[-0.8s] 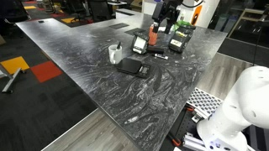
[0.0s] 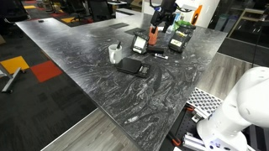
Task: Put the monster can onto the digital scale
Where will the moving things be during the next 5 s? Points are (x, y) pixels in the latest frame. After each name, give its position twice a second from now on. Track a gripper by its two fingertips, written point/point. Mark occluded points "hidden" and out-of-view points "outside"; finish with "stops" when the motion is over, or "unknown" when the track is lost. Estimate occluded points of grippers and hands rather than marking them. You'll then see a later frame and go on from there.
gripper: (164, 32)/(154, 33) (163, 30)/(152, 31) (164, 32)/(153, 33) (164, 31)/(153, 32) (162, 30)/(152, 30) (162, 29)/(151, 29) (161, 29)/(150, 29) (161, 29)/(151, 29) (158, 31)/(150, 31) (157, 31)/(150, 31) (157, 27)/(150, 28)

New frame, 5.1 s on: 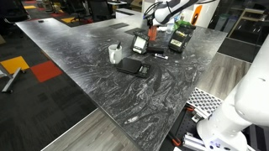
orange Monster can: (153, 31) (158, 31) (161, 35) (155, 43) (147, 48) (143, 46) (138, 45) (135, 48) (132, 51) stops
gripper: (158, 27)/(150, 27) (165, 24)/(157, 24) (168, 30)/(159, 30) (160, 37)/(153, 39) (152, 42)/(147, 46) (148, 40)/(146, 46) (142, 38)/(140, 42) (139, 41)/(138, 45) (134, 43)/(133, 48) (133, 40)/(132, 47) (142, 41)/(138, 48)

